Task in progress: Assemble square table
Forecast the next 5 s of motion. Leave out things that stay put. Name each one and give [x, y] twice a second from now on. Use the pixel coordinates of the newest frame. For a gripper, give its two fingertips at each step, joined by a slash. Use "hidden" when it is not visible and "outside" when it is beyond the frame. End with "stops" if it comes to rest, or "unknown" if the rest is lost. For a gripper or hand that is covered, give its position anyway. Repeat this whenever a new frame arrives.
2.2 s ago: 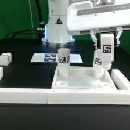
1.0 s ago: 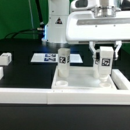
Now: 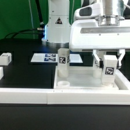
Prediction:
white table leg: [109, 71] [112, 72] [112, 72] [111, 72] [109, 72] [109, 72] [109, 72] [109, 72] [109, 72] [107, 72] [108, 72]
gripper: [103, 67]/[115, 67] [107, 69]/[118, 69] [105, 69]/[116, 69] [98, 69]/[123, 69] [98, 69]/[123, 69] [99, 63]/[125, 62] [96, 68]/[122, 67] [95, 68]/[121, 68] [94, 67]/[120, 68] [101, 68]/[113, 69] [102, 68]/[113, 70]

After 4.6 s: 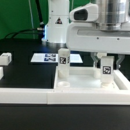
white table leg: [107, 72] [108, 72] [112, 72] [111, 72] [111, 72] [112, 72] [114, 72] [116, 72] [118, 73] [117, 73] [117, 73]
white square tabletop: [84, 79] [84, 79] [86, 79] [87, 79] [87, 79] [87, 79] [89, 79] [90, 79] [92, 79] stops
white table leg: [64, 62] [64, 62] [65, 62] [66, 62] [66, 62] [66, 62] [68, 62] [69, 62] [70, 62] stops
white table leg: [100, 63] [100, 63] [101, 63] [101, 63] [101, 63] [102, 63] [103, 63] [105, 63] [106, 63] stops
gripper: [101, 68]/[113, 69] [103, 68]/[114, 71] [110, 68]/[114, 73] [109, 66]/[117, 75] [105, 65]/[124, 73] [102, 68]/[129, 71] [109, 69]/[122, 71] [111, 69]/[121, 72] [116, 69]/[119, 73] [118, 68]/[119, 74] [112, 70]/[128, 76]

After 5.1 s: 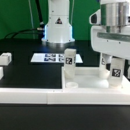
gripper: [111, 70]/[129, 76] [107, 73]/outside [112, 73]/[123, 75] [114, 72]/[119, 76] [118, 73]/[119, 76] [117, 70]/outside [107, 70]/outside [104, 71]/outside [109, 69]/outside [112, 70]/[129, 70] [112, 70]/[125, 70]

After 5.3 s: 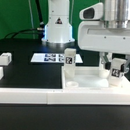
gripper: [111, 70]/[122, 71] [112, 69]/[116, 72] [111, 69]/[111, 72] [110, 68]/[125, 74] [104, 70]/outside [110, 70]/[124, 71] [111, 70]/[120, 72] [115, 69]/[117, 73] [118, 69]/[116, 73] [118, 69]/[116, 73] [117, 67]/[122, 75]

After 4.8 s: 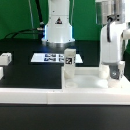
white table leg: [70, 62] [70, 62] [70, 62] [70, 62] [70, 62] [70, 60] [70, 58] [70, 61] [70, 62] stops
white table leg: [106, 63] [106, 63] [106, 63] [105, 63] [106, 63] [106, 61] [106, 59] [106, 61] [106, 63] stops
gripper: [118, 67]/[117, 75] [112, 67]/[126, 74] [104, 69]/[128, 73] [105, 69]/[121, 71] [108, 69]/[118, 72] [112, 68]/[115, 72] [114, 67]/[113, 72] [114, 67]/[114, 72] [115, 65]/[113, 74] [116, 53]/[117, 61] [116, 55]/[116, 62]

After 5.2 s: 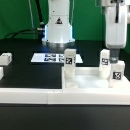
gripper: [114, 54]/[115, 62] [76, 40]/[82, 43] [62, 38]/[76, 39] [43, 40]/[63, 41] outside/[21, 40] outside/[21, 40] outside/[13, 46] outside/[14, 48] outside/[10, 53] outside/[10, 56] outside/[11, 58]

